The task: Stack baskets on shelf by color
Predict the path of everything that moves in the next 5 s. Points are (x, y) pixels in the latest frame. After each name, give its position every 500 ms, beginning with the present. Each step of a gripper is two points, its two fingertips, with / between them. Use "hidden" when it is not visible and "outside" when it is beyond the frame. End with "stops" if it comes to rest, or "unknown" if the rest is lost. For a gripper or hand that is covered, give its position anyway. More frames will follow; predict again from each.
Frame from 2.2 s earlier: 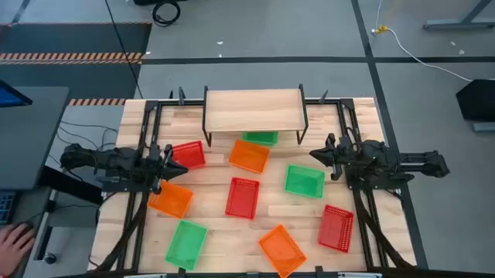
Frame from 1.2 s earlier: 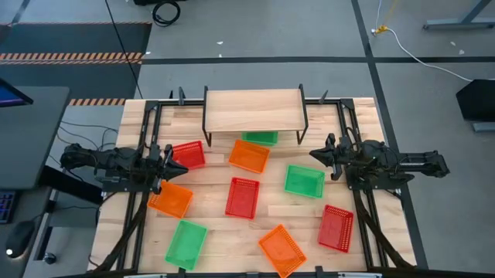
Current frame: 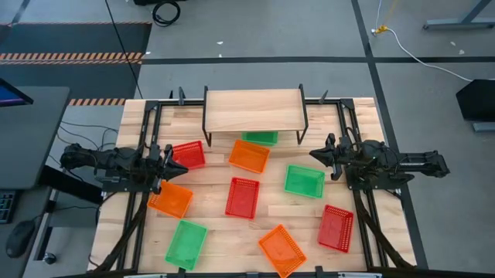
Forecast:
robot's left gripper: (189, 170)/(188, 172) (185, 161)/(185, 162) (190, 138)/(190, 139) (218, 117)/(218, 118) (232, 99)/(233, 101) (231, 108)/(234, 113) (217, 115)/(224, 124) (214, 124)/(221, 133) (210, 127)/(215, 138) (216, 120)/(221, 131) (217, 121)/(221, 132)
robot's right gripper: (309, 152)/(309, 152) (309, 152)/(309, 152) (309, 152)/(309, 151) (347, 118)/(347, 117) (320, 100)/(320, 99) (280, 110)/(280, 109) (252, 125)/(252, 125) (264, 164)/(265, 161) (293, 180)/(299, 170) (306, 204)/(312, 194) (316, 202)/(321, 192)

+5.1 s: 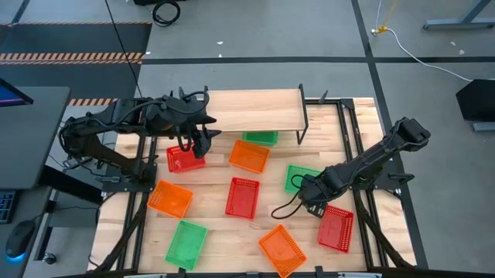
green plastic basket: (305, 182) (306, 173) (285, 176) (273, 150) (254, 158) (254, 158) (253, 159) (252, 159) (252, 157) (264, 129) (288, 107)
robot's right gripper: (317, 202)/(321, 192) (313, 195)/(315, 190) (306, 192)/(306, 191) (295, 131)/(295, 131) (287, 129)/(287, 127) (270, 163)/(269, 154) (262, 168)/(260, 158) (258, 170)/(256, 162) (257, 169)/(257, 168) (260, 141)/(260, 140) (286, 113)/(286, 112)

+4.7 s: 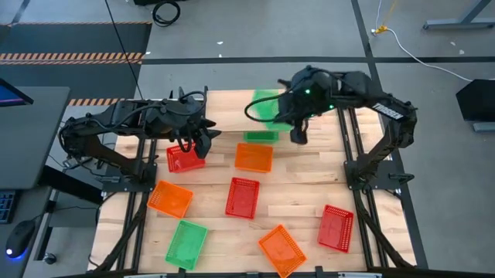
green plastic basket: (273, 110) (292, 107) (288, 112) (282, 109) (280, 110) (280, 110) (282, 110) (285, 110) (288, 107) stops
robot's right gripper: (274, 120)/(274, 119) (278, 113)/(278, 113) (276, 120)/(277, 119) (277, 120)/(278, 113) (290, 119)/(291, 112) (284, 112)/(284, 105) (278, 119)/(278, 113) (286, 121)/(287, 116) (286, 119)/(289, 114) (284, 117)/(286, 112) (286, 114)/(288, 108)

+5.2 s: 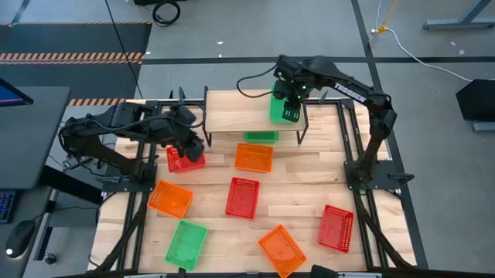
red plastic basket: (243, 198) (243, 198) (243, 198) (243, 198) (243, 198) (247, 192) (258, 177) (254, 139) (251, 109) (252, 107) (253, 105)
robot's left gripper: (197, 136)/(204, 142) (185, 160)/(189, 170) (226, 181)/(226, 194) (238, 213)/(237, 226) (239, 210)/(238, 223) (236, 215)/(236, 219) (250, 195)/(250, 195) (247, 141)/(247, 142) (248, 126)/(248, 127) (255, 127)/(255, 127) (250, 118)/(250, 119)
robot's right gripper: (287, 110)/(288, 104) (286, 101)/(287, 94) (300, 106)/(302, 99) (299, 117)/(300, 110) (298, 122)/(300, 115) (298, 122)/(300, 114) (298, 119)/(300, 111) (298, 121)/(300, 114) (291, 118)/(294, 111) stops

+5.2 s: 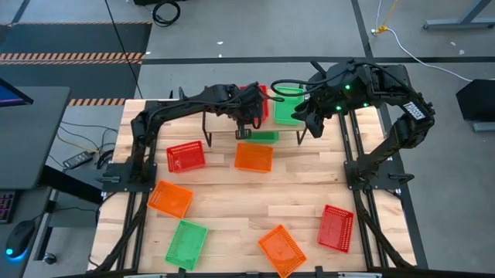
orange plastic basket: (254, 158) (254, 158) (254, 158) (254, 158) (254, 158) (254, 157) (254, 156) (254, 154) (254, 153) (254, 155) (254, 168)
robot's left gripper: (251, 120)/(251, 120) (253, 122)/(253, 124) (253, 119)/(254, 124) (250, 119)/(250, 125) (256, 164)/(254, 169) (254, 168)/(252, 173) (256, 170)/(255, 174) (254, 177)/(254, 177) (257, 162)/(256, 172) (252, 167)/(251, 176) (253, 179)/(253, 179)

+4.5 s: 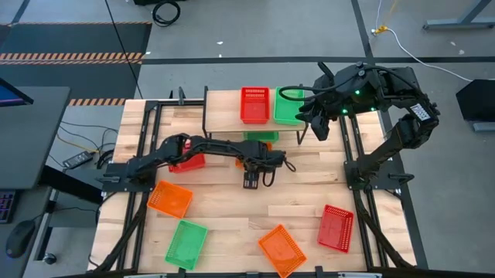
orange plastic basket: (254, 155) (254, 168) (259, 165) (256, 158) (255, 158) (251, 160) (249, 155) (246, 151) (244, 144) (243, 134) (243, 132)
robot's left gripper: (252, 167)/(251, 176) (253, 179)/(253, 179) (251, 181)/(250, 181) (240, 166)/(240, 167) (240, 168)/(239, 168) (240, 166)/(239, 167) (244, 159)/(241, 164) (238, 155)/(233, 166) (241, 154)/(236, 166) (240, 146)/(239, 159) (240, 142)/(240, 154)
robot's right gripper: (295, 117)/(298, 111) (296, 118)/(298, 111) (311, 135)/(310, 127) (283, 177)/(279, 169) (271, 177)/(268, 168) (267, 177)/(264, 168) (265, 171)/(265, 171) (259, 163)/(259, 162) (255, 158)/(255, 157) (247, 150)/(247, 150) (246, 150)/(246, 149)

